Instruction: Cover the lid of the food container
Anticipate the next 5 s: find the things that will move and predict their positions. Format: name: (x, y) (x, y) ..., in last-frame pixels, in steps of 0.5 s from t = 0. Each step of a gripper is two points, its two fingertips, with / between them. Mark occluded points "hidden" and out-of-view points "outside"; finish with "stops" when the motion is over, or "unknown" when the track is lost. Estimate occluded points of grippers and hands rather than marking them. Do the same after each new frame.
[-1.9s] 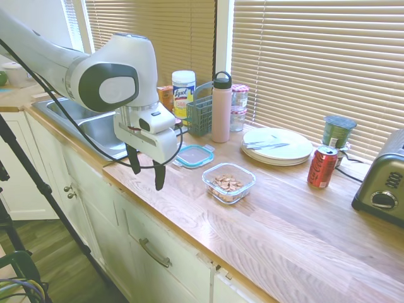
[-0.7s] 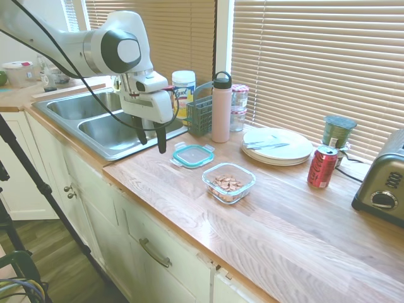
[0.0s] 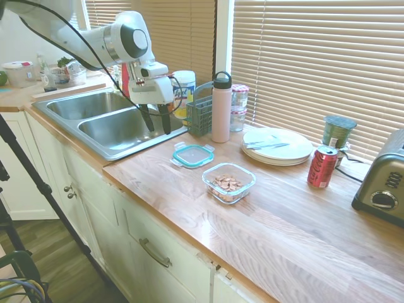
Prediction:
gripper: (166, 131)/(152, 129) (171, 129)/(158, 129) (176, 137)/(163, 136) (178, 140)/(166, 140) (183, 143)/(171, 142) (188, 145)/(176, 144) (190, 147)/(178, 146) (193, 148)/(180, 146) (193, 148)/(181, 147) (188, 148)/(181, 148) (183, 149)/(180, 149)

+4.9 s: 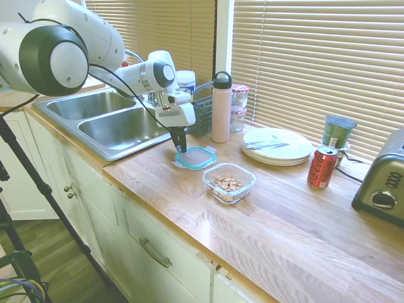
clear lid with teal rim: (195, 158) (194, 158) (192, 154) (189, 148) (189, 144) (189, 139) (195, 141) (204, 147) (204, 146) (207, 146) (212, 148)
gripper: (183, 149)/(180, 149) (182, 149)/(182, 149) (181, 141)/(181, 141) (178, 128)/(178, 128) (183, 124)/(183, 124) (186, 118)/(186, 118) (194, 119)/(194, 119) (204, 125)/(204, 125) (203, 123)/(203, 123) (208, 124)/(208, 124) (216, 126)/(216, 126)

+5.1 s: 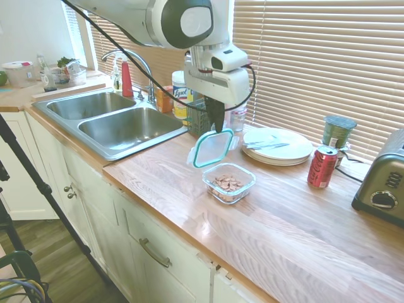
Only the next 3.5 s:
clear lid with teal rim: (213, 148) (217, 155) (220, 164) (221, 171) (222, 176) stops
gripper: (217, 127)/(217, 127) (228, 137)/(228, 137) (236, 159)/(236, 159) (236, 175)/(236, 175) (240, 185)/(240, 185) (240, 186)/(240, 186) (247, 183)/(239, 176) (244, 169)/(228, 156)

